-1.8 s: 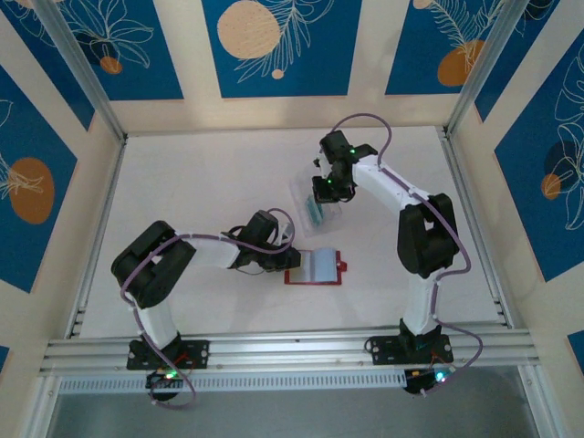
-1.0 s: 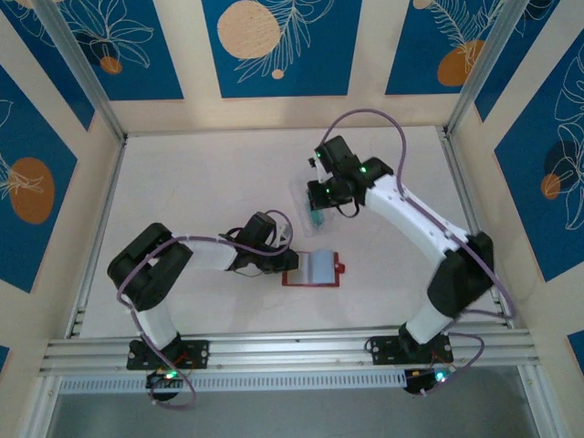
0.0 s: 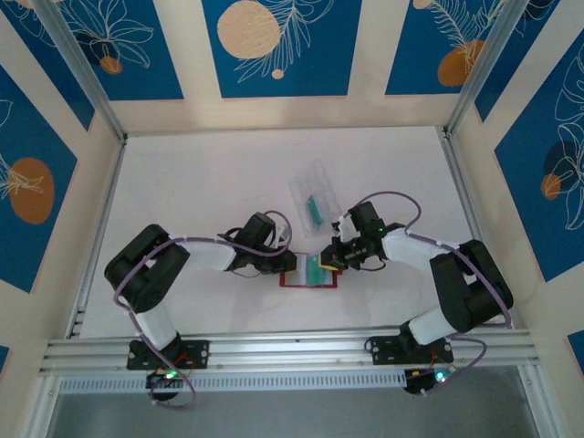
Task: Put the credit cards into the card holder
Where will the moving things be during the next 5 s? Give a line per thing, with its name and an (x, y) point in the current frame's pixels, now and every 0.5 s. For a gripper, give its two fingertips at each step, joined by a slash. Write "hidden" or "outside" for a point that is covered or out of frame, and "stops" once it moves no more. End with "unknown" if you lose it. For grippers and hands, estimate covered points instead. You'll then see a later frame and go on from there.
teal credit card: (315, 270) (314, 271) (313, 271) (312, 271) (313, 270) (311, 268) (308, 266) (300, 270) (294, 272) stops
robot's left gripper: (295, 268)/(298, 268) (294, 268)/(297, 268) (294, 268)/(297, 268) (294, 268)/(297, 268) (294, 268)/(297, 268) (294, 268)/(297, 268) (294, 268)/(297, 268) (294, 268)/(297, 268) (284, 264)/(287, 263) (272, 278)/(274, 277) (273, 278)/(276, 278)
robot's right gripper: (319, 264)/(320, 264) (318, 265)/(318, 265) (317, 265)/(317, 266) (317, 264)/(318, 264) (319, 264)/(319, 265) (317, 262)/(318, 262) (313, 260)/(313, 261) (304, 265)/(305, 265) (299, 267)/(299, 267) (296, 267)/(299, 268) (293, 269)/(297, 270)

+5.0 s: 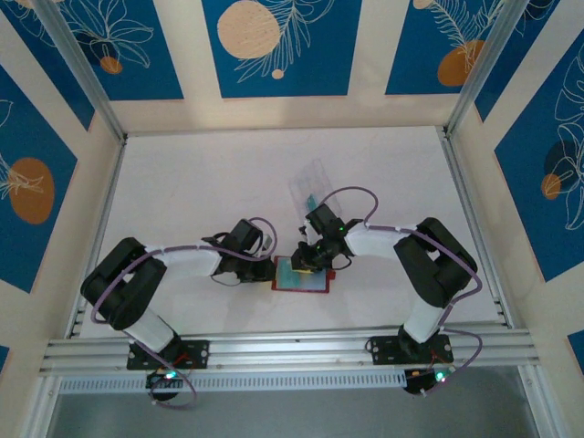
robot's right gripper: (293, 269)/(297, 270) (293, 269)/(303, 270) (308, 269)/(318, 269) (312, 264)/(323, 262) (312, 271)/(320, 268) (311, 266)/(312, 266) (286, 269)/(299, 266) (279, 270)/(298, 268) (291, 226)/(308, 226) (306, 207)/(322, 206) (303, 207)/(320, 204)

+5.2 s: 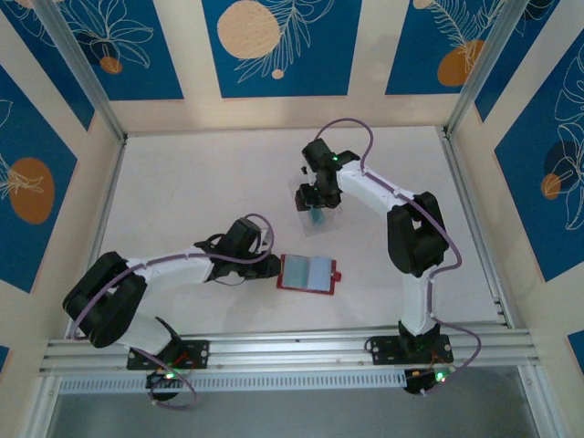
clear plastic card rack: (316, 198) (313, 199) (311, 200) (309, 200) (307, 201) stops
teal credit card: (316, 210) (312, 211) (310, 211) (308, 211) (306, 212) (306, 211) (306, 210) (313, 212) (319, 221) (313, 255) (309, 275)
robot's left gripper: (276, 270)/(280, 270) (276, 270)/(280, 269) (276, 270)/(281, 269) (276, 270)/(281, 269) (275, 271)/(280, 271) (275, 271)/(279, 271) (274, 271)/(279, 271) (271, 271)/(276, 271) (292, 268)/(297, 268) (288, 274)/(293, 275) (287, 274)/(292, 275)
robot's right gripper: (303, 208)/(319, 205) (299, 210)/(314, 208) (295, 210)/(310, 209) (297, 210)/(307, 210) (300, 209)/(306, 209) (302, 208)/(305, 207) (306, 206)/(307, 206) (312, 195)/(313, 195) (325, 225)/(326, 225) (317, 263)/(318, 263) (319, 272)/(319, 272)

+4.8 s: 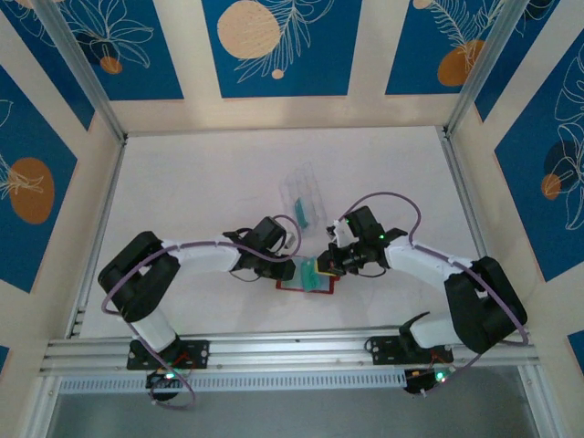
teal credit card: (309, 276) (309, 275) (309, 274) (309, 274) (305, 273) (300, 273) (296, 273) stops
robot's left gripper: (287, 274)/(292, 275) (287, 274)/(292, 275) (287, 274)/(292, 275) (287, 274)/(292, 275) (287, 274)/(292, 275) (287, 275)/(292, 275) (283, 277)/(287, 277) (278, 281)/(278, 281) (281, 281)/(281, 281) stops
robot's right gripper: (316, 269)/(317, 269) (317, 273)/(317, 273) (317, 273)/(317, 273) (316, 270)/(316, 271) (314, 268)/(315, 268) (306, 270)/(306, 270) (303, 270)/(303, 270) (302, 270)/(302, 270) (299, 270)/(300, 270) (305, 266)/(316, 267) (318, 261)/(329, 260)

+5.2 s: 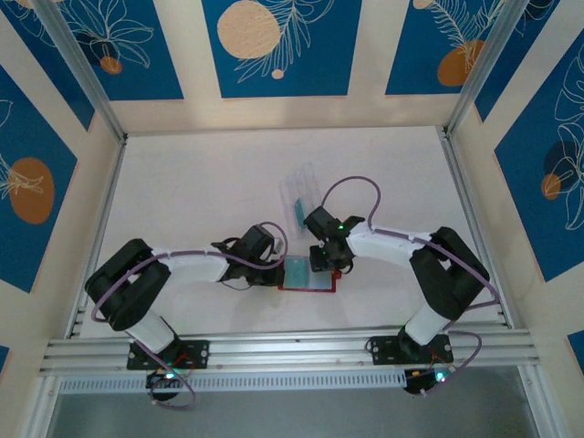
robot's left gripper: (283, 281)/(283, 281) (283, 281)/(283, 281) (284, 280)/(285, 280) (284, 280)/(285, 280) (267, 279)/(270, 278) stops
robot's right gripper: (318, 266)/(329, 264) (319, 266)/(321, 265) (307, 259)/(308, 259) (287, 266)/(304, 264) (291, 240)/(306, 239) (295, 211)/(310, 208) (292, 211)/(307, 207) (289, 214)/(301, 211) (289, 212)/(299, 210) (291, 209)/(296, 208) (295, 208)/(296, 207)

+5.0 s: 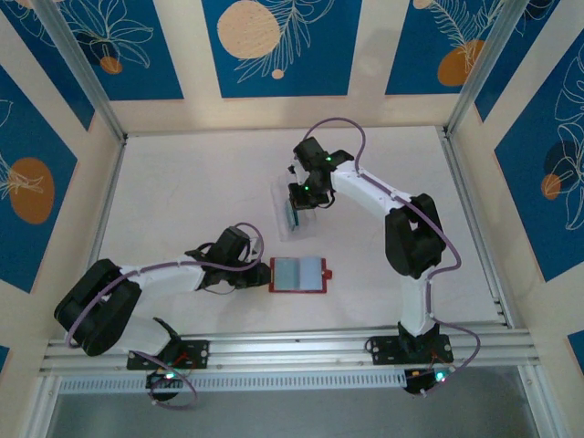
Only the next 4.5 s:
teal credit card: (295, 211) (304, 209) (313, 207) (323, 248) (318, 261) (309, 264) (302, 266) (300, 269) (297, 275) (290, 276)
robot's left gripper: (266, 279)/(271, 278) (266, 279)/(271, 278) (265, 268)/(271, 268) (281, 275)/(286, 275) stops
robot's right gripper: (295, 208)/(296, 207) (300, 203)/(301, 203) (314, 195)/(315, 195) (329, 249)/(330, 249) (323, 257)/(324, 257) (314, 261)/(314, 262) (308, 261)/(308, 261) (308, 267)/(309, 267) (306, 274)/(307, 275) (297, 273)/(297, 273)

